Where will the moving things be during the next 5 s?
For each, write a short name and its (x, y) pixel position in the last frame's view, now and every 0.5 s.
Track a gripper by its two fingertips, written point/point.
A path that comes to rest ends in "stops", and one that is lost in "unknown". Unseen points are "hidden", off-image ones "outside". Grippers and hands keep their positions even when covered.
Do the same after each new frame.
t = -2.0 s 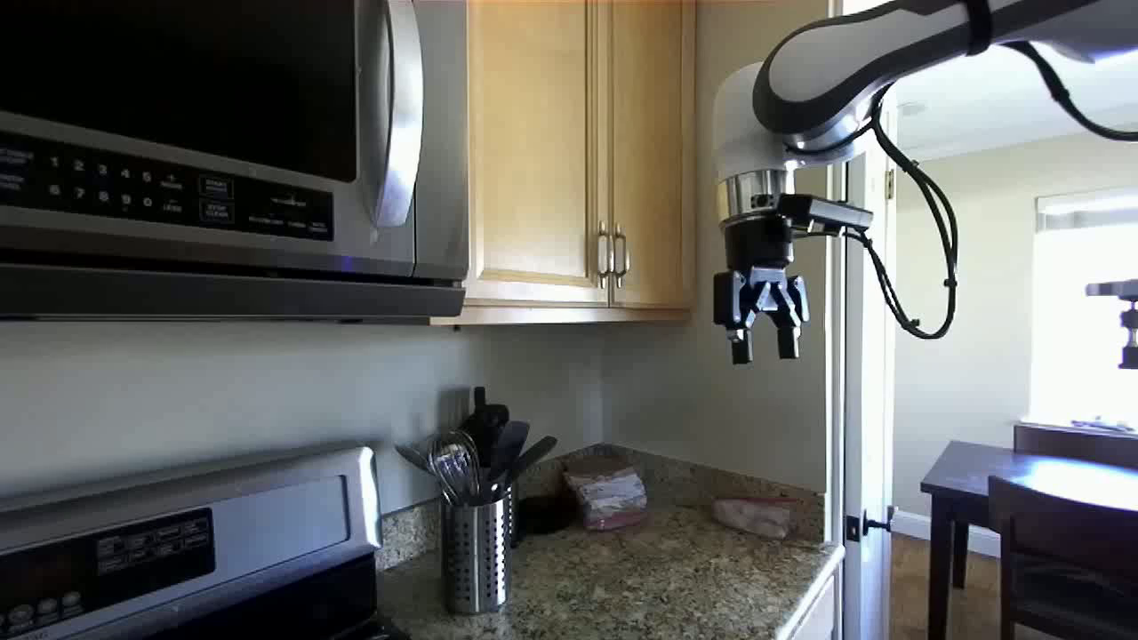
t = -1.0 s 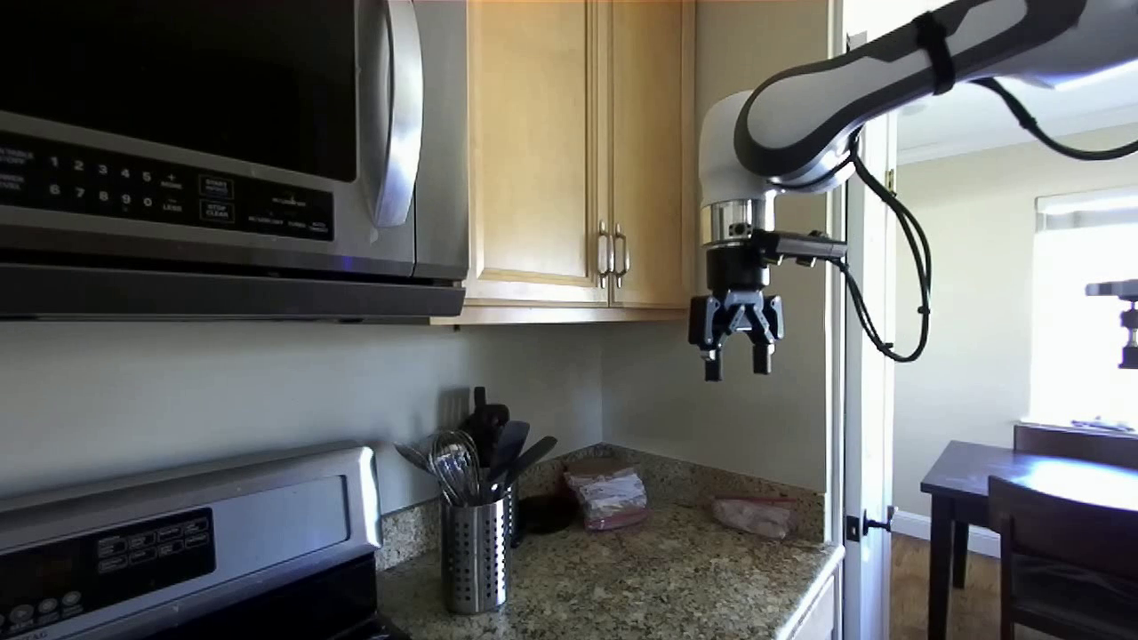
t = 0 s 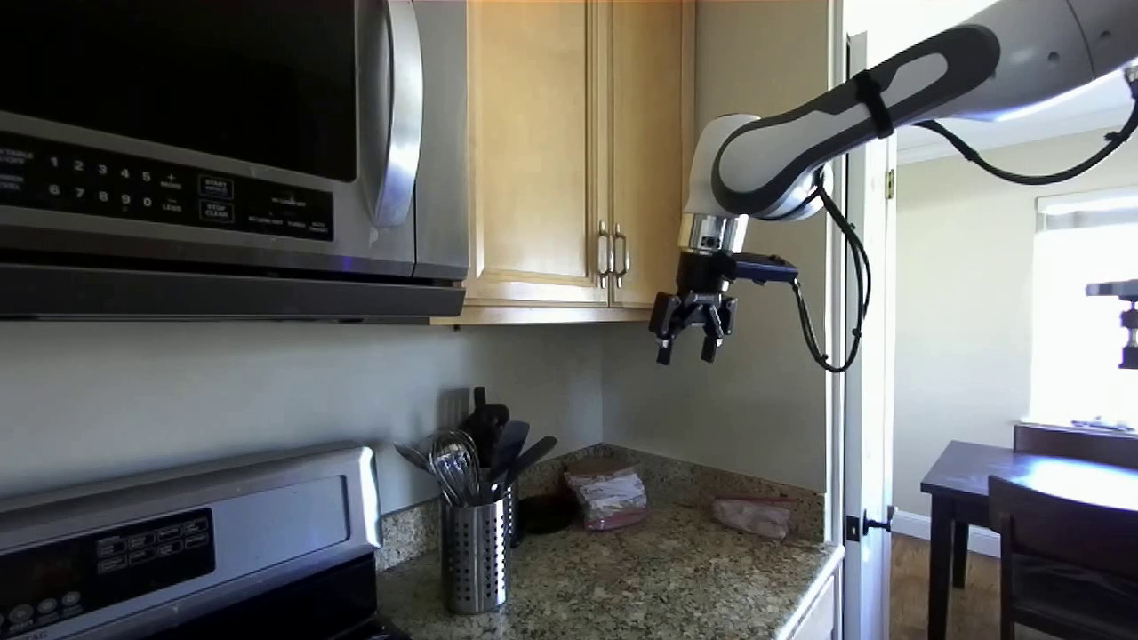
wooden cabinet door with metal handle: (539, 151) (539, 151) (539, 151) (539, 151) (539, 151) (539, 151) (539, 151) (542, 151) (552, 151) (565, 151) (580, 150)
gripper: (705, 360)/(665, 363) (689, 345)/(651, 346) (659, 301)/(627, 302) (643, 289)/(614, 291) (624, 281)/(602, 281) (615, 262)/(599, 261) (609, 261)/(603, 261) (613, 261)/(607, 261) (635, 257)/(629, 257) (658, 251)/(652, 252) (684, 239)/(677, 239)

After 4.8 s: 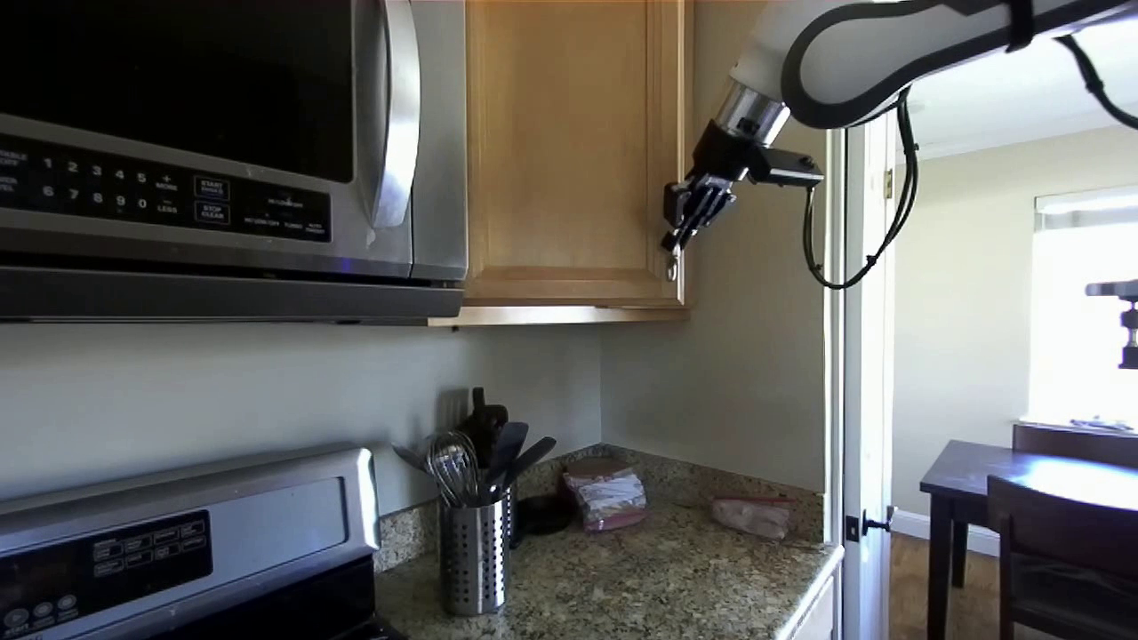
wooden cabinet door with metal handle: (574, 151) (588, 149) (589, 149) (589, 149) (589, 149) (587, 149) (585, 149) (577, 149) (557, 148) (538, 148) (533, 148)
gripper: (674, 245)/(667, 246) (684, 228)/(675, 228) (711, 258)/(696, 261) (766, 275)/(746, 286) (774, 283)/(755, 294) (717, 304)/(709, 307) (675, 296)/(673, 296) (653, 281)/(652, 282) (651, 281)/(649, 281) (622, 285)/(609, 286) (603, 285)/(574, 288)

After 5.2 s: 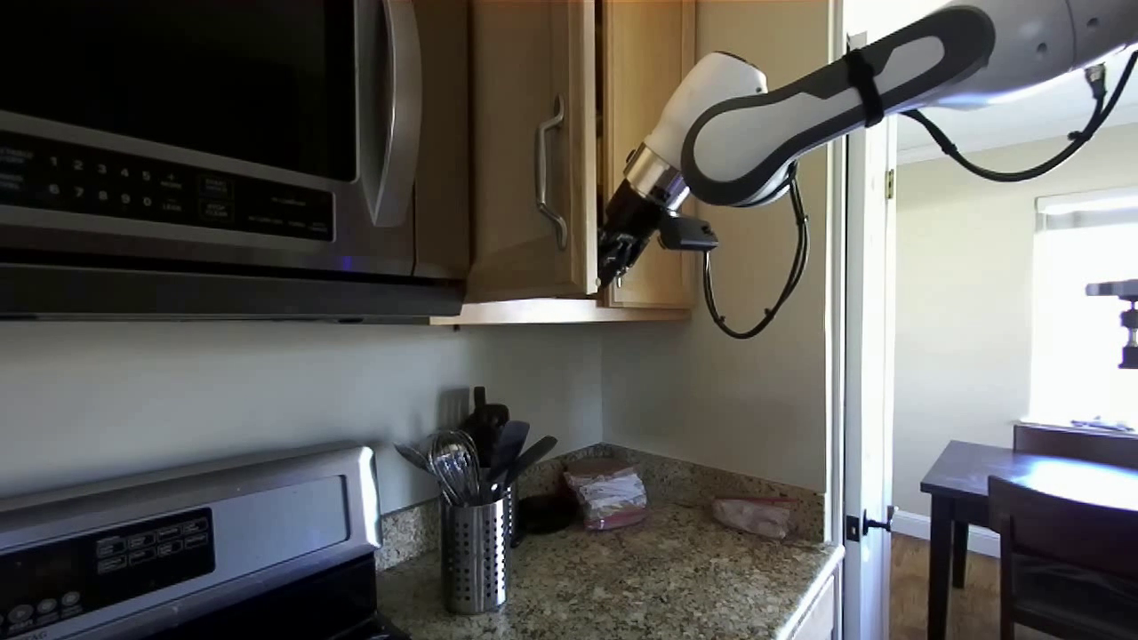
gripper: (599, 284)/(568, 287) (600, 283)/(568, 286) (600, 284)/(568, 287) (588, 277)/(556, 279) (570, 285)/(539, 287) (560, 282)/(529, 284) (548, 293)/(530, 294) (538, 293)/(535, 293) (520, 281)/(517, 281) (531, 266)/(529, 266) (563, 259)/(561, 259)

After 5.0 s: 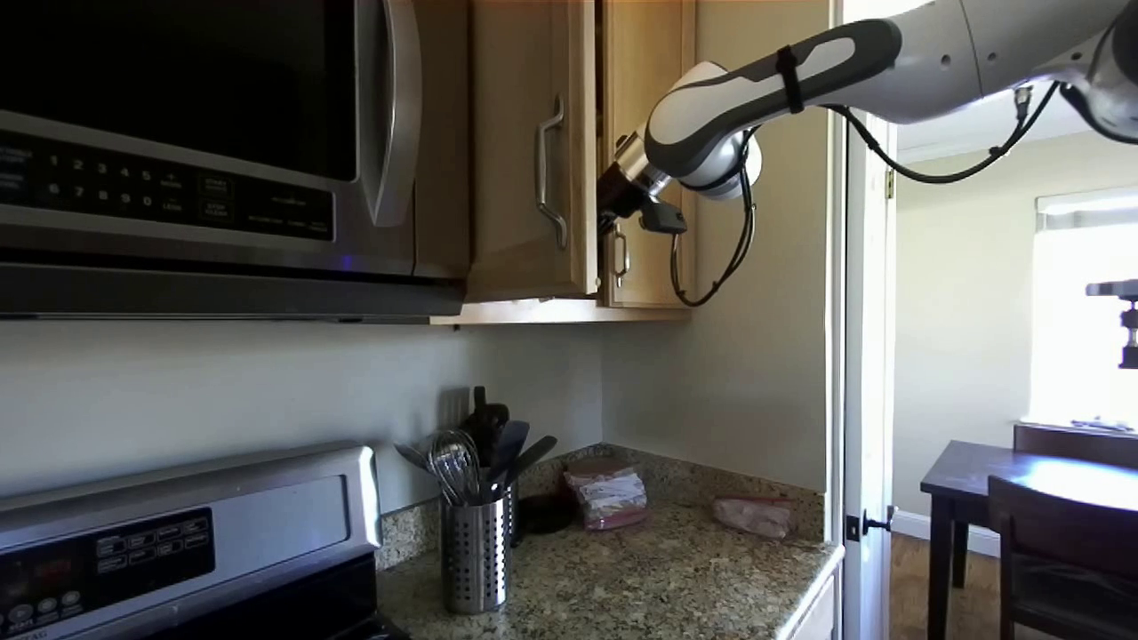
small packet with yellow clip: hidden (594, 283) (605, 331) (618, 376) (627, 424) (622, 472) (624, 512) (624, 539) (621, 567) (617, 581) (609, 587)
gripper: (563, 259)/(561, 259) (597, 265)/(596, 265) (608, 313)/(606, 313) (619, 353)/(618, 354) (626, 403)/(625, 404) (618, 449)/(616, 450) (627, 488)/(625, 489) (625, 512)/(623, 513) (621, 539)/(619, 540) (618, 553)/(616, 555) (620, 547)/(612, 554)

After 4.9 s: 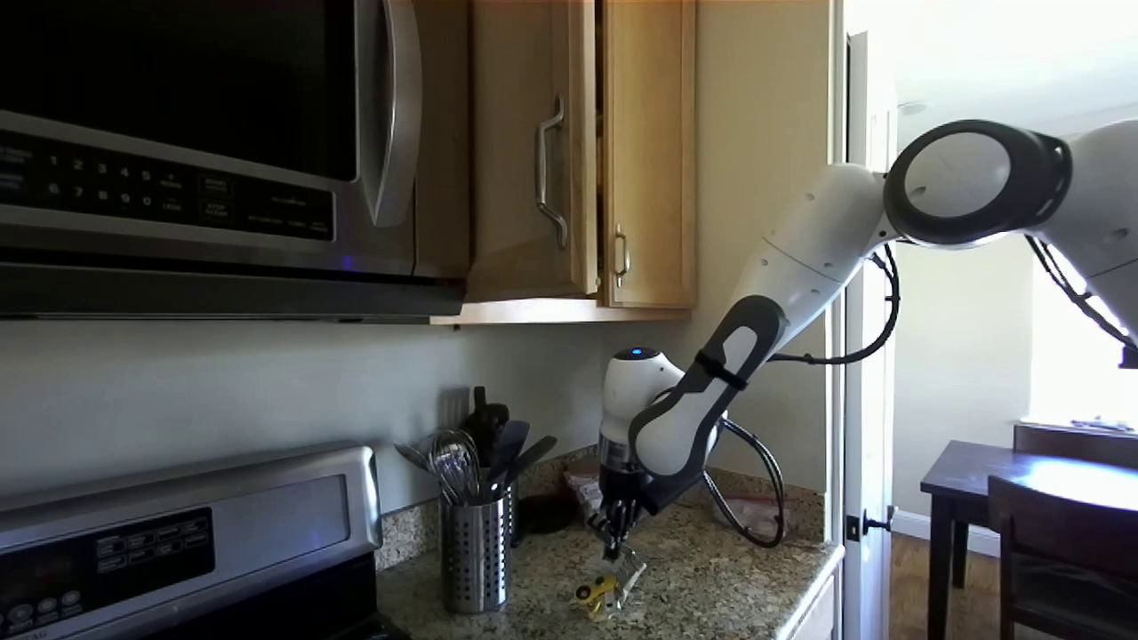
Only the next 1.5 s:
gripper: (617, 551)/(613, 555) (629, 535)/(610, 552) (628, 491)/(597, 514) (624, 429)/(593, 446)

